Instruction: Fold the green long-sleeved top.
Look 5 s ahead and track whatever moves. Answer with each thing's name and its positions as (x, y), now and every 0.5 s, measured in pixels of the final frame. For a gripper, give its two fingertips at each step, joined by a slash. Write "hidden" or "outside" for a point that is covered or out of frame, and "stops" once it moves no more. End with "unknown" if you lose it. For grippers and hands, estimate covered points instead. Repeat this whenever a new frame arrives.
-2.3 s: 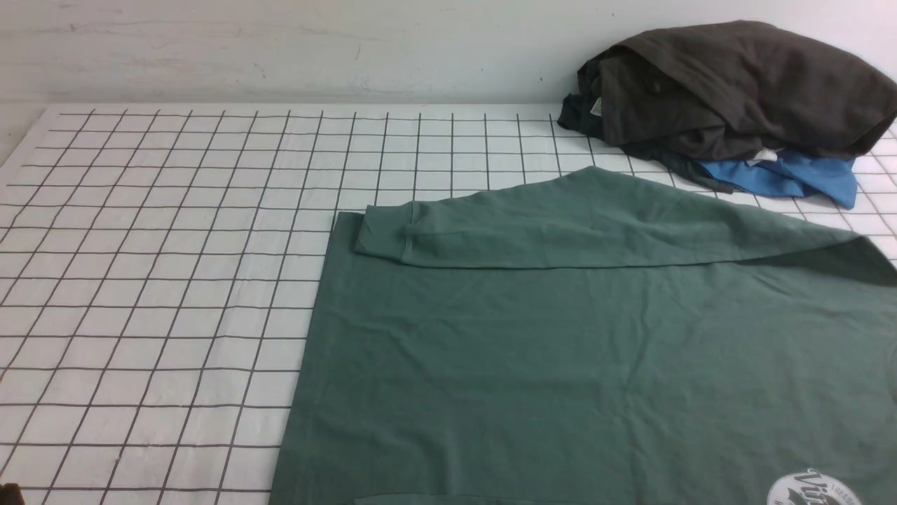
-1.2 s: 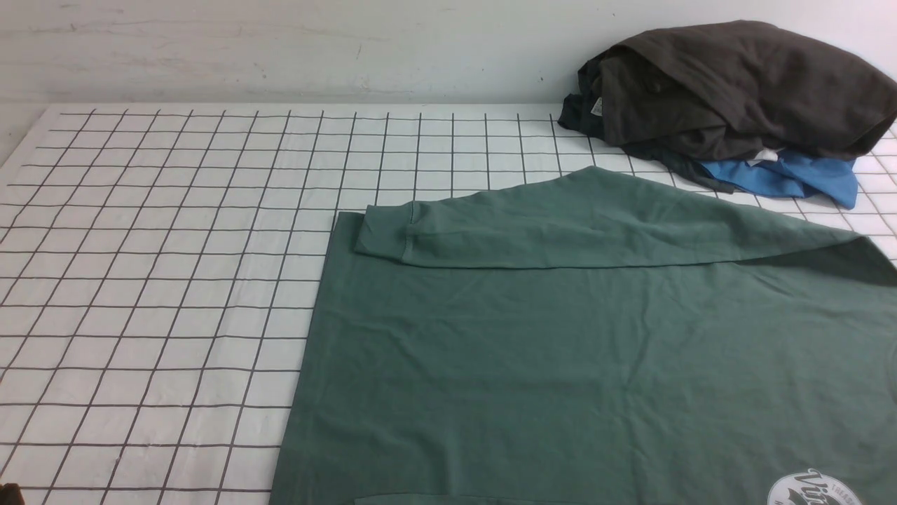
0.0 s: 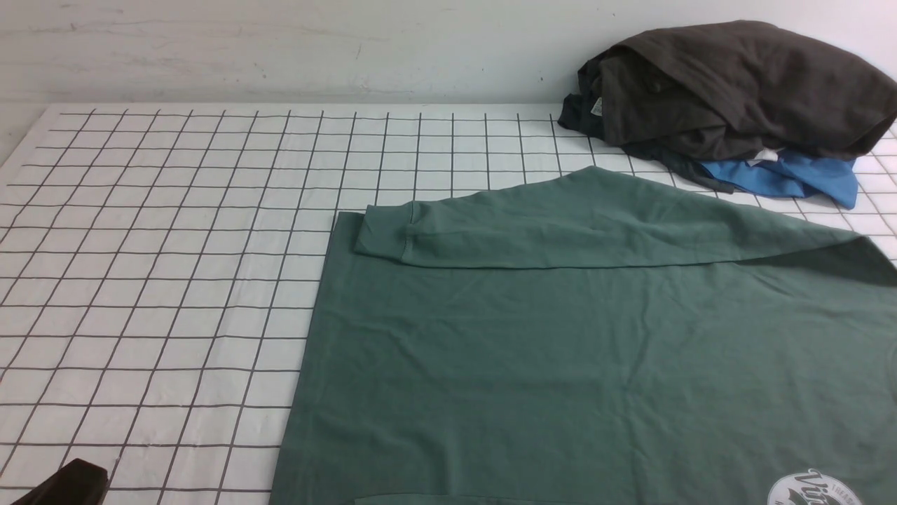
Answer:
robot's left gripper: (89, 475)/(89, 475) (84, 442)/(84, 442) (143, 451)/(143, 452) (272, 500)/outside outside outside (350, 456)/(353, 460) (328, 308)/(331, 310) (320, 304)/(353, 322) (347, 227)/(389, 237) (382, 233)/(402, 236)
robot's right gripper: outside outside outside (873, 447)/(873, 447) (873, 443)/(873, 443) (873, 443)/(873, 443) (873, 442)/(873, 442) (882, 435)/(882, 435) (849, 408)/(849, 408) (824, 298)/(824, 298) (824, 315)/(824, 315)

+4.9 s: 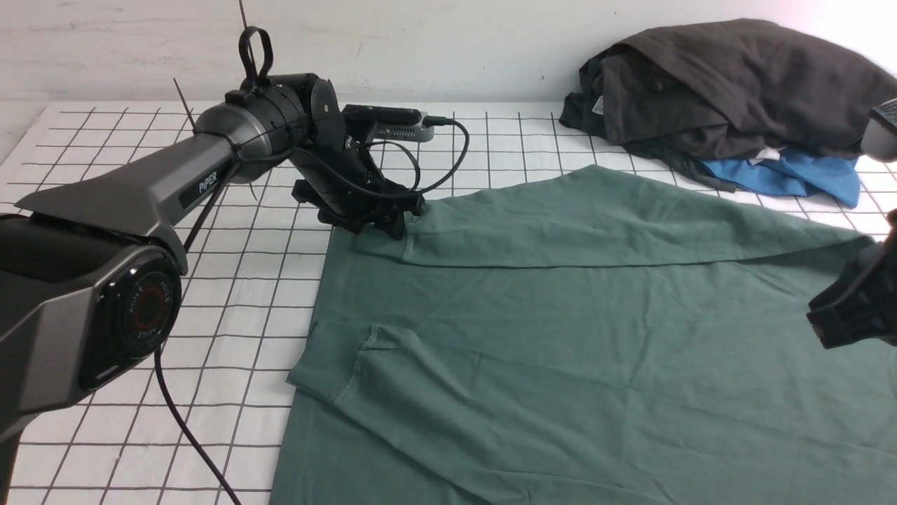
green long-sleeved top: (605, 356) (601, 354) (594, 361) (594, 376) stops
robot's left gripper: (371, 229)/(403, 234) (385, 248)/(387, 248) (328, 248)/(330, 248) (295, 369)/(306, 372) (304, 413)/(347, 452) outside outside outside outside outside outside
robot's right gripper: (825, 314)/(825, 314) (822, 315)/(822, 315) (824, 315)/(824, 315) (816, 330)/(816, 330) (756, 420)/(756, 420) (827, 409)/(827, 409) stops

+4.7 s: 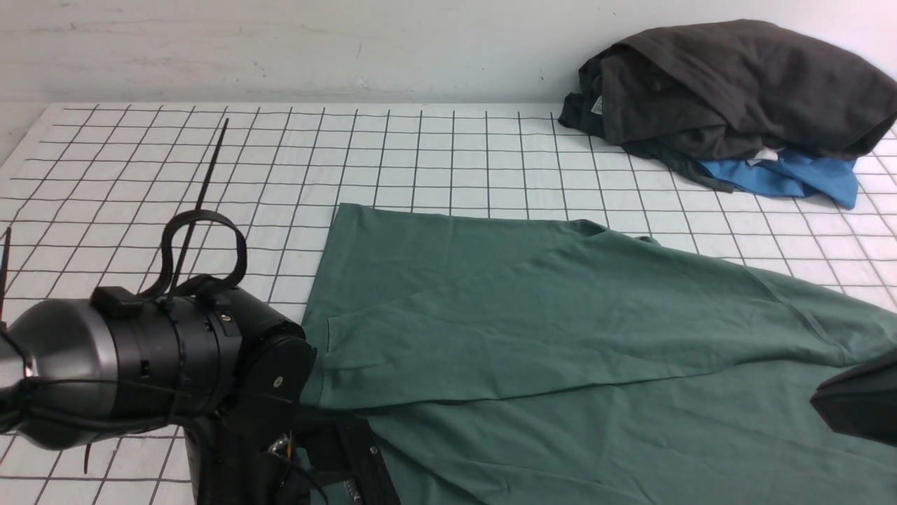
green long-sleeved top: (594, 376) (594, 376) (594, 376) (594, 375) (594, 375) (594, 375) (594, 375) (580, 353) (577, 310) (577, 302) (577, 295)
robot's left gripper: outside outside outside outside outside outside outside (299, 393)/(300, 395) (305, 226)/(306, 228) (315, 216)/(316, 217) (304, 233)/(314, 241)
robot's right gripper: (832, 407)/(832, 407) (832, 407)/(832, 407) (833, 406)/(833, 406) outside outside outside outside (879, 397)/(881, 393) (836, 263)/(838, 261) (783, 252)/(784, 250) (763, 254)/(777, 244)

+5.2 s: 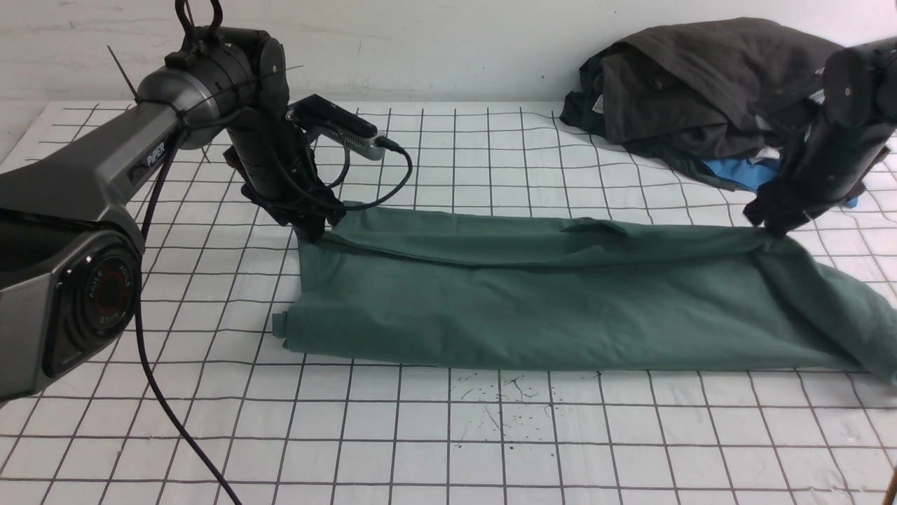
robot's left gripper: (288, 220)/(312, 235) (269, 211)/(301, 224) (310, 218)/(310, 218) (314, 218)/(314, 218) (320, 218)/(320, 218) (382, 272)/(382, 272) (326, 235)/(327, 235) (327, 242)/(327, 242) (360, 248)/(360, 248) (377, 245)/(377, 246) (373, 246)/(373, 246)
robot's right gripper: (776, 230)/(808, 212) (697, 190)/(729, 178) (599, 287)/(604, 283) (623, 240)/(627, 238) (639, 167)/(644, 165) (609, 194)/(613, 192) (608, 243)/(612, 242) (665, 156)/(670, 154) (789, 101)/(795, 98) outside (841, 363)/outside

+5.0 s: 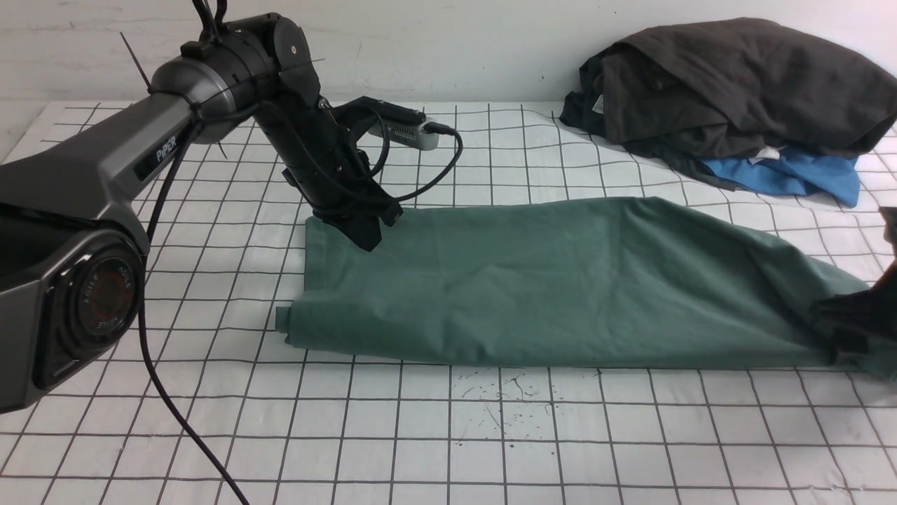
green long-sleeved top: (577, 288) (588, 286) (596, 285) (596, 285) (593, 285) (589, 286) (597, 281) (608, 275) (607, 272) (558, 287) (548, 290)
robot's left gripper: (373, 246)/(373, 246) (372, 246)/(372, 246) (372, 246)/(372, 246) (372, 246)/(372, 246) (372, 246)/(372, 246) (372, 246)/(372, 246) (372, 246)/(372, 246) (314, 140)/(314, 140) (231, 64)/(231, 64) (244, 63)/(244, 63) (391, 240)/(391, 240)
robot's right gripper: (844, 359)/outside outside outside outside outside outside outside outside (542, 136)/(551, 134) (419, 206)/(460, 198) (645, 246)/(656, 243)

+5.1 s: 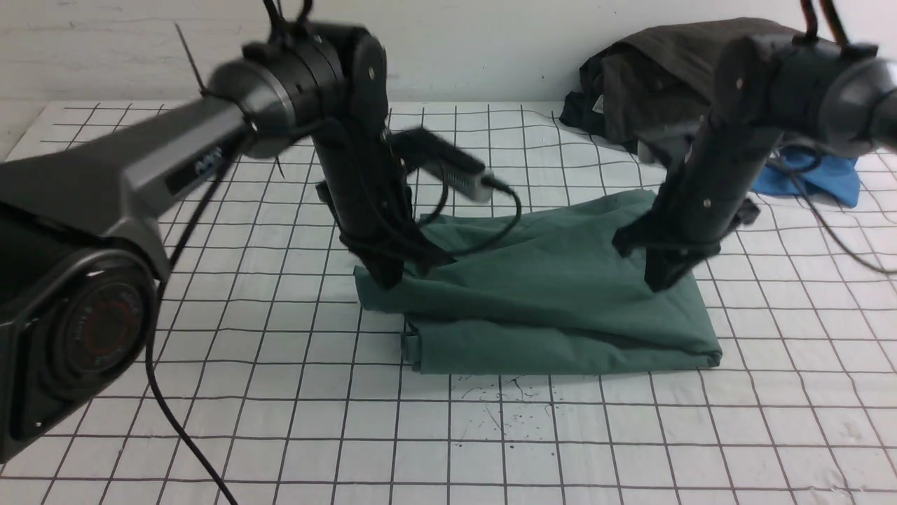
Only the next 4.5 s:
robot's left gripper: (390, 276)/(390, 276) (376, 280)/(376, 280) (179, 201)/(179, 201) outside outside outside stops
robot's right gripper: (651, 280)/(655, 279) (661, 286)/(661, 286) (826, 78)/(826, 78) outside outside outside outside outside outside outside

